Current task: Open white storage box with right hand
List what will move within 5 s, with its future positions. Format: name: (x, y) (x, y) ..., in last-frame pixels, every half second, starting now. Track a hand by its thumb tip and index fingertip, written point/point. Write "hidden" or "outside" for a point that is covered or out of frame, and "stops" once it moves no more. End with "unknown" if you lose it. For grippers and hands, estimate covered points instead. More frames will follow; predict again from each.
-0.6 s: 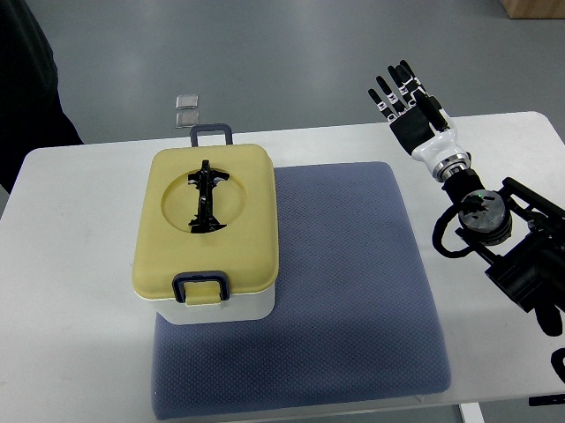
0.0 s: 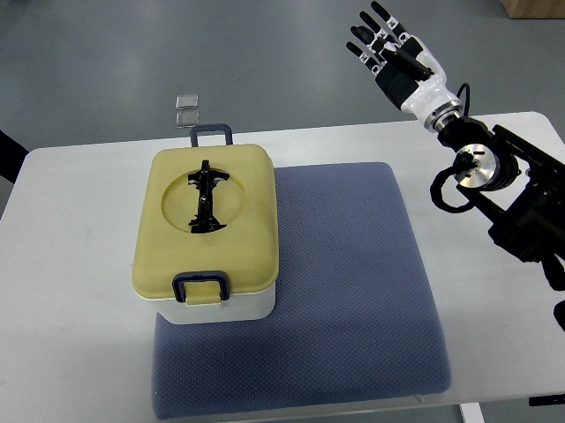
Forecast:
yellow lid with black handle: (207, 219) (207, 219) (207, 219) (207, 219) (207, 219) (204, 218) (200, 210) (192, 172) (298, 123) (400, 173) (400, 210)
white and black robot hand: (386, 49)/(373, 4) (311, 117)/(256, 66) (259, 167)/(179, 113) (240, 189)/(164, 139) (223, 199)/(150, 149) (210, 194)/(150, 163) (199, 178)/(153, 167) (198, 127)/(158, 119) (309, 78)/(270, 67) (419, 138)/(385, 129) (416, 179)/(385, 172)

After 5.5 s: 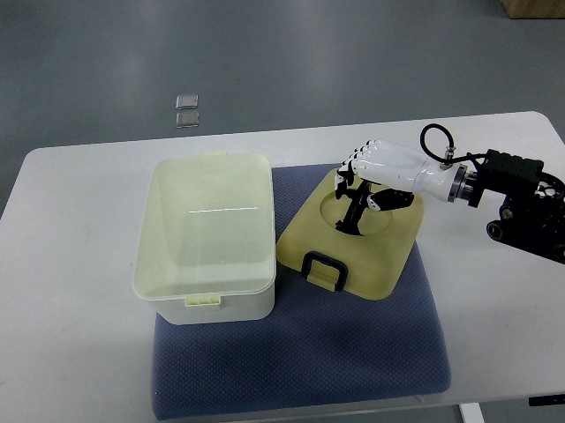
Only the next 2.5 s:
yellow lid with black handle: (351, 232) (348, 243) stops
white and black robot hand: (369, 204)/(339, 196) (370, 229)/(327, 199) (399, 166)/(367, 102) (425, 106)/(410, 44) (443, 91)/(433, 50) (454, 82)/(447, 54)

